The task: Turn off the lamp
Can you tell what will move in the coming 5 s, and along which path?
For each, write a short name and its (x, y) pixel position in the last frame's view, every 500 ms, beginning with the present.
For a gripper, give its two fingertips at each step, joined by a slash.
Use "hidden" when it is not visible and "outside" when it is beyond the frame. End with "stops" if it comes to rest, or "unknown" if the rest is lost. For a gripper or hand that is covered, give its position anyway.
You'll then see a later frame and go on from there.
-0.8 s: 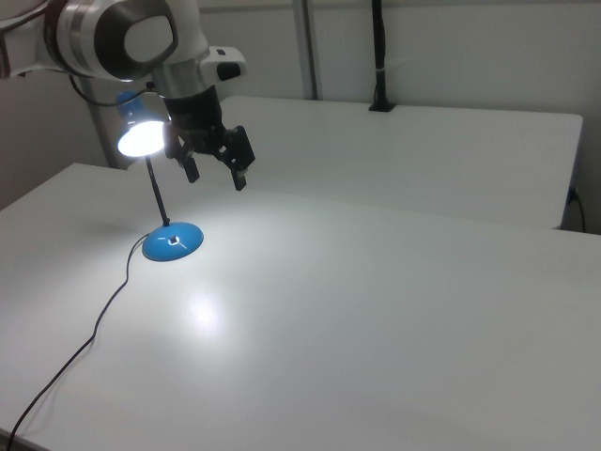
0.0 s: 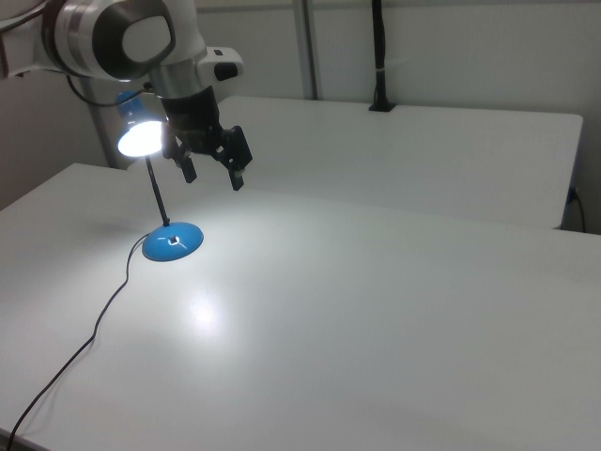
gripper: (239, 187)/(195, 181) (237, 190)/(194, 183) (239, 198)/(188, 199) (220, 212)/(182, 213) (189, 210)/(188, 210) (181, 220)/(180, 220) (172, 223)/(172, 223) (174, 235)/(174, 235) stops

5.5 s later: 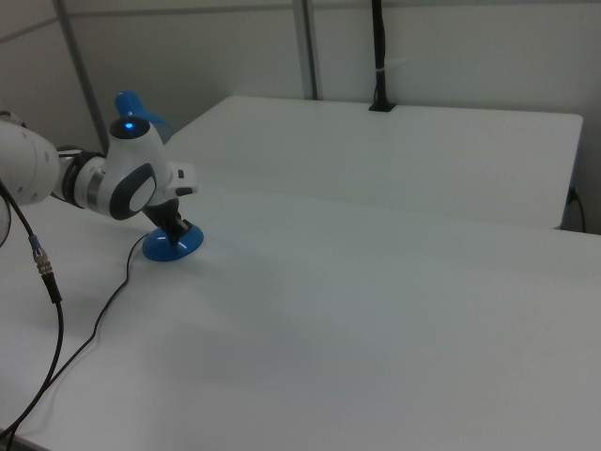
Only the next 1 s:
gripper: (175, 240)/(175, 240) (176, 253)/(176, 253) (190, 226)/(169, 220)

